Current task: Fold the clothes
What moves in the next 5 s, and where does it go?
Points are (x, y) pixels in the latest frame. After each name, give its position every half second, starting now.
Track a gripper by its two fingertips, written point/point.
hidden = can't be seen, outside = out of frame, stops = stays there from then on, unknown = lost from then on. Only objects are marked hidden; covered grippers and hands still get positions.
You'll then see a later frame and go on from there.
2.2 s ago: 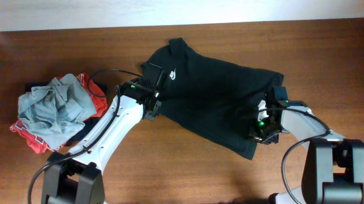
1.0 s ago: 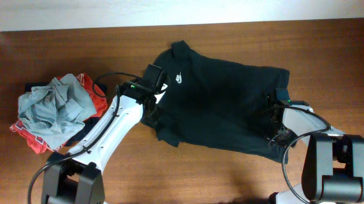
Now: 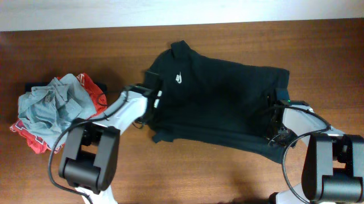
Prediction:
robot's left gripper: (142, 118)/(149, 120) (123, 118)/(130, 118) (132, 119)/(140, 119) (167, 126)/(176, 134) (166, 136)/(176, 142) (171, 136)/(171, 136) (166, 108)/(167, 109) (145, 99)/(166, 110) (157, 112)/(169, 119) (164, 120)/(164, 120) (166, 109)/(166, 109)
robot's right gripper: (282, 144)/(282, 144) (281, 144)/(282, 144) (281, 144)/(287, 146) (280, 144)/(290, 147) (280, 143)/(293, 148) stops

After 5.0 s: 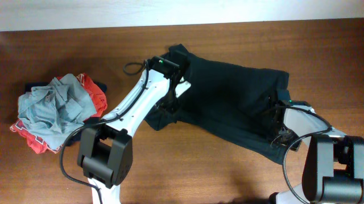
robot's left gripper: (166, 109)/(166, 109) (168, 93)/(179, 100) (174, 98)/(185, 108) (174, 103)/(176, 105) (160, 109)/(161, 109) (152, 121)/(153, 122) (155, 136)/(162, 142) (151, 112)/(156, 115) (116, 55)/(142, 60) (143, 87)/(148, 89) (150, 115)/(151, 116)
robot's right gripper: (280, 143)/(294, 148) (280, 143)/(294, 148) (280, 143)/(294, 148) (280, 143)/(294, 148) (280, 143)/(294, 148) (280, 143)/(294, 148) (280, 143)/(294, 148) (279, 142)/(292, 146) (258, 123)/(274, 127) (262, 131)/(262, 131) (264, 139)/(265, 139)

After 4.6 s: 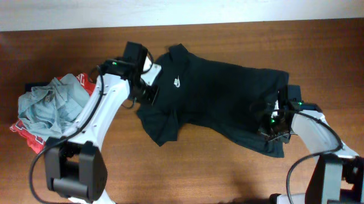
robot's left gripper: (147, 96)/(150, 97) (150, 118)/(152, 118) (149, 126)/(150, 126) (146, 126)/(147, 126) (142, 125)/(143, 126) (135, 110)/(139, 111) (147, 103)/(152, 105) (169, 114)/(176, 120) (170, 123)/(170, 123) (177, 143)/(177, 143) (183, 153)/(189, 161)
robot's right gripper: (263, 134)/(263, 134) (264, 138)/(265, 138) (265, 131)/(265, 131) (265, 122)/(265, 122) (286, 112)/(286, 112) (282, 110)/(282, 110) (271, 115)/(271, 116) (264, 119)/(271, 124) stops

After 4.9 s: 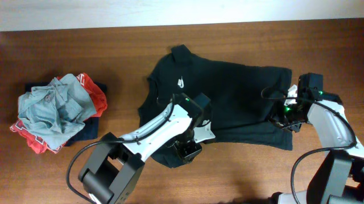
robot's left gripper: (184, 153)/(190, 162) (169, 121)/(175, 125) (161, 95)/(162, 95) (161, 99)/(163, 100) (160, 100)/(164, 102) (156, 98)/(168, 104) (156, 98)/(168, 104) (156, 98)/(168, 104) (156, 98)/(168, 104) (162, 71)/(175, 78) (159, 65)/(164, 68)
robot's right gripper: (266, 119)/(273, 123) (270, 122)/(273, 123) (266, 135)/(266, 135) (270, 147)/(270, 148) (264, 158)/(264, 158) (273, 127)/(279, 133) (277, 87)/(277, 87) (270, 89)/(270, 89) (276, 71)/(276, 71) (274, 66)/(279, 68) (269, 86)/(272, 87)

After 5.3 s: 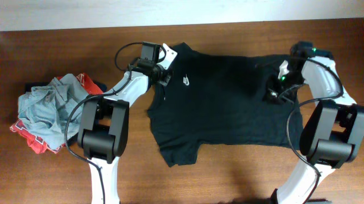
black t-shirt: (221, 102) (221, 102) (220, 102) (220, 102) (220, 102) (220, 102) (218, 103) (216, 106) stops
robot's left gripper: (163, 66)/(167, 69) (157, 67)/(160, 68) (148, 65)/(151, 66) (141, 64)/(149, 68) (148, 71)/(155, 73) (160, 113)/(161, 114) (155, 127)/(155, 127) (150, 134)/(150, 134) (149, 96)/(155, 96) (147, 101)/(153, 102) (130, 105)/(153, 113)
robot's right gripper: (262, 101)/(265, 103) (262, 121)/(266, 123) (267, 124)/(272, 126) (260, 107)/(271, 111) (263, 97)/(277, 102) (267, 98)/(272, 101) (267, 98)/(272, 101) (267, 97)/(273, 100) (263, 103)/(272, 107) (263, 112)/(274, 117) (272, 113)/(286, 120)

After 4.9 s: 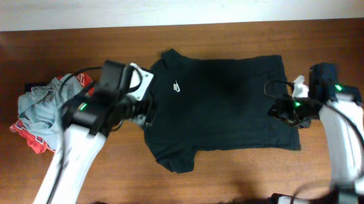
robot's left gripper: (131, 99)/(157, 109) (131, 132)/(150, 135) (143, 163)/(160, 160) (160, 167)/(176, 167) (166, 164)/(172, 164) (164, 169)/(164, 169) (166, 159)/(166, 159) (165, 159)/(165, 159) (165, 159)/(165, 159) (164, 160)/(164, 160) (159, 158)/(159, 158)
robot's right gripper: (269, 113)/(281, 118) (274, 128)/(297, 141) (269, 130)/(291, 144) (269, 130)/(291, 144) (268, 131)/(291, 144) (269, 129)/(292, 143) (283, 132)/(303, 150) (288, 143)/(301, 161) (293, 141)/(299, 150) (291, 149)/(291, 150) (300, 147)/(300, 148)

